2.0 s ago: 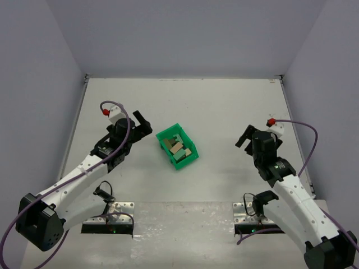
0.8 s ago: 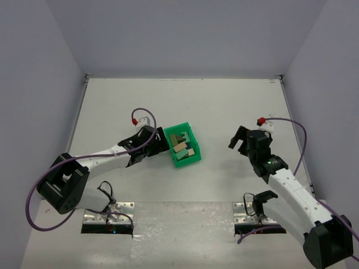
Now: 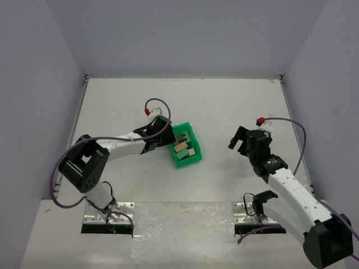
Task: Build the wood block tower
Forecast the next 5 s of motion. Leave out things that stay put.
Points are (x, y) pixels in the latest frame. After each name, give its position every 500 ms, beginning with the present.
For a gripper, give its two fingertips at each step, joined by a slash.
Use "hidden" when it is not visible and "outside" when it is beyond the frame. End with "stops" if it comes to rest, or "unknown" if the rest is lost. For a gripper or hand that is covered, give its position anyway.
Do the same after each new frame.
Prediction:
green plastic bin: (183, 145) (181, 147) (158, 132) (146, 124) (146, 122) (141, 125) (137, 129) (134, 132) (133, 133) (133, 134) (135, 131)
brown arch block: (180, 139) (179, 141) hidden hidden hidden hidden hidden hidden (167, 146) stops
tan flat block: (181, 147) (177, 149) hidden hidden hidden hidden hidden hidden (174, 155) stops
green flat block: (182, 154) (178, 157) hidden hidden hidden hidden hidden hidden (141, 164) stops
wooden letter cube: (191, 152) (188, 156) hidden hidden hidden hidden hidden (151, 153) (154, 162) (155, 165) (155, 165)
green notched block: (186, 137) (186, 141) hidden hidden hidden hidden hidden hidden hidden (149, 141) (149, 141)
blue notched block: (188, 146) (187, 150) hidden hidden hidden hidden hidden hidden (159, 142) stops
robot's left gripper: (165, 140)/(174, 138) (168, 138)/(169, 138) (149, 124)/(150, 123) (134, 120)/(135, 120) (139, 113)/(140, 113) (143, 116)/(143, 116) (137, 122)/(137, 123) (136, 123)/(136, 124) (138, 123)/(137, 124) (137, 123)/(137, 124) (131, 119)/(132, 120)

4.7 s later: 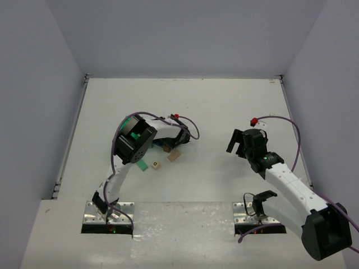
green plastic bin: (133, 134) (136, 129) (123, 111) (113, 118) (110, 124) stops
robot's left gripper: (136, 123)/(136, 124) (129, 118)/(129, 118) (109, 111)/(110, 111) (99, 130)/(99, 129) (99, 137)/(99, 135) (99, 142)/(100, 131) (97, 129)/(107, 112) (120, 129)/(136, 119) (114, 130)/(130, 119) (113, 131)/(128, 119) (110, 131)/(125, 120)
robot's right gripper: (229, 144)/(247, 151) (230, 142)/(248, 149) (229, 143)/(247, 150) (229, 146)/(247, 152) (228, 147)/(246, 153) (228, 146)/(246, 152) (221, 143)/(238, 145) (183, 156)/(199, 149) (161, 151)/(176, 147) (159, 145)/(173, 146) (164, 143)/(170, 144)

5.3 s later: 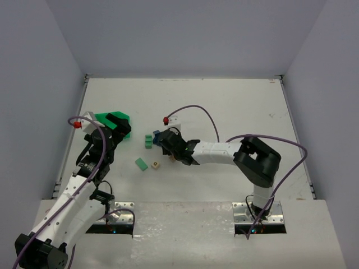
brown arch block: hidden (211, 151) (219, 158) (221, 159) (220, 158) (219, 156) stops
robot's left gripper: (111, 132)/(125, 120) (112, 133)/(127, 121) (112, 134)/(128, 122) (112, 134)/(128, 122) (113, 134)/(129, 123) (114, 135)/(130, 124) (114, 135)/(130, 124) (119, 136)/(135, 126) (120, 133)/(136, 124) stops
robot's right gripper: (164, 145)/(170, 144) (201, 149)/(206, 146) (216, 166)/(221, 163) (207, 163)/(221, 154) (212, 163)/(229, 156) (218, 162)/(236, 158) (220, 161)/(238, 158) (208, 158)/(225, 150) (171, 137)/(183, 125) (170, 144)/(178, 133) (171, 143)/(173, 140)

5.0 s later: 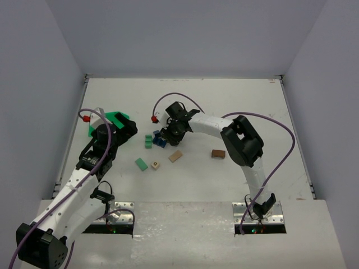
olive green block: (173, 141) (178, 113) (199, 143) (201, 146) (203, 149) (205, 152) stops
robot's left gripper: (118, 133)/(134, 123) (114, 135)/(131, 125) (112, 138)/(129, 128) (111, 137)/(127, 126) (111, 137)/(127, 127) (111, 138)/(128, 128) stops
robot's right gripper: (171, 143)/(173, 140) (177, 115)/(179, 111) (198, 146)/(199, 142) (204, 155)/(205, 150) (204, 153)/(204, 149) (204, 156)/(205, 151) (205, 158)/(206, 153) (206, 157)/(206, 152) (207, 158)/(207, 153) (206, 162)/(208, 147) (204, 157)/(206, 139)

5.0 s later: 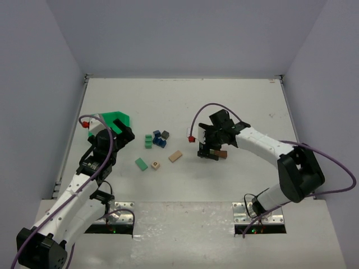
robot's left gripper: (113, 138)/(130, 129) (120, 133)/(138, 123) (128, 137)/(147, 130) (137, 138)/(155, 133) (138, 139)/(156, 135) (135, 142)/(153, 136) (131, 152)/(148, 144) (129, 156)/(146, 147) (129, 156)/(146, 147) (129, 148)/(146, 139) (134, 129)/(152, 121)
robot's right gripper: (204, 157)/(206, 139) (186, 109)/(197, 90) (200, 141)/(216, 134) (195, 146)/(210, 138) (185, 157)/(197, 145) (175, 158)/(186, 145) (167, 162)/(178, 148) (168, 161)/(181, 150) (169, 159)/(177, 152) (173, 152)/(182, 147) (204, 142)/(215, 143)

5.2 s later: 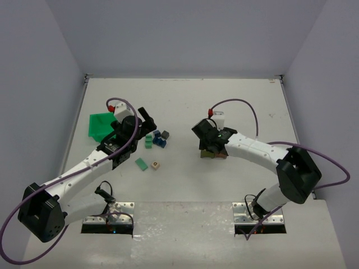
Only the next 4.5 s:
robot's right gripper: (206, 144)/(217, 146) (203, 146)/(214, 147) (201, 146)/(212, 147) (202, 146)/(213, 147) (202, 148)/(213, 149) (202, 148)/(213, 149) (202, 148)/(214, 149) (200, 149)/(215, 149) stops

